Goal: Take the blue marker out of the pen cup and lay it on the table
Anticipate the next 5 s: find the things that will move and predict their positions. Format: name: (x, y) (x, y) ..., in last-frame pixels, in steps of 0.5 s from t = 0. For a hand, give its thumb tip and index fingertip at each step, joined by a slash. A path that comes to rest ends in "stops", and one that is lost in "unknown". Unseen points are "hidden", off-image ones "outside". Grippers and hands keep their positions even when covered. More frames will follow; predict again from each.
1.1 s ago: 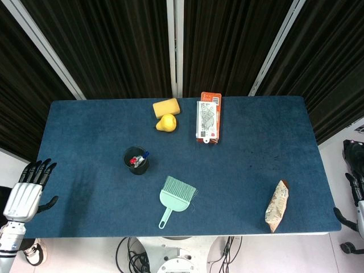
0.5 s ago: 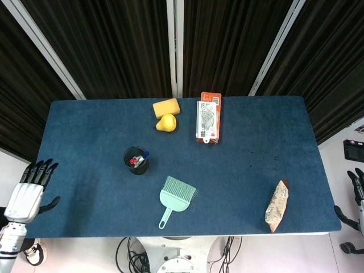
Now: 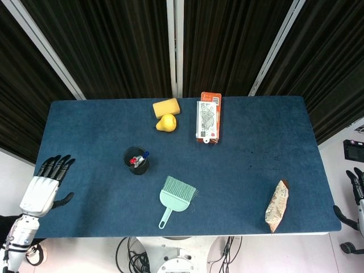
blue-capped marker: (142, 159) (142, 159) (142, 159) (142, 159) (142, 159) (142, 159) hidden (142, 159) (142, 158) (141, 155) (129, 149)
red-capped marker: (136, 160) (136, 160) hidden hidden hidden hidden hidden hidden hidden hidden (138, 151)
left robot hand: (73, 193)/(75, 159) (105, 177)/(109, 149) (139, 163)/(146, 141) (146, 161)/(151, 138) (146, 159)/(148, 141) (146, 157)/(147, 146) (147, 156)/(149, 150) (146, 156)/(147, 151) (146, 156)/(148, 151) (145, 156)/(146, 151) (131, 153)/(131, 146)
right robot hand: (334, 206)/(347, 171) (334, 206)/(346, 170) (336, 206)/(350, 170) (340, 206)/(355, 171) (341, 206)/(355, 171) (341, 206)/(355, 171) (341, 206)/(356, 171) (342, 206)/(357, 171) (342, 206)/(357, 171) (341, 206)/(356, 170) (339, 206)/(353, 170)

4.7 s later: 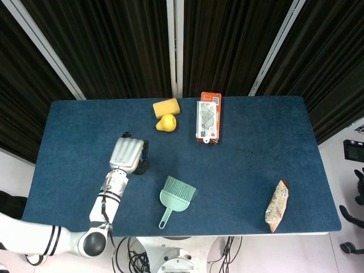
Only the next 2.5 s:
blue-capped marker: (140, 154) (122, 146) (110, 145) (106, 149) (113, 163) (118, 170)
left robot hand: (143, 156)/(145, 151) (123, 151)/(121, 142) (112, 149)/(110, 141) (104, 154)/(105, 137) (88, 172)/(92, 140) (65, 185)/(69, 152)
right robot hand: (341, 206)/(355, 170) (338, 206)/(351, 171) (338, 206)/(351, 170) (338, 207)/(352, 171) (336, 207)/(349, 171) (332, 206)/(344, 171)

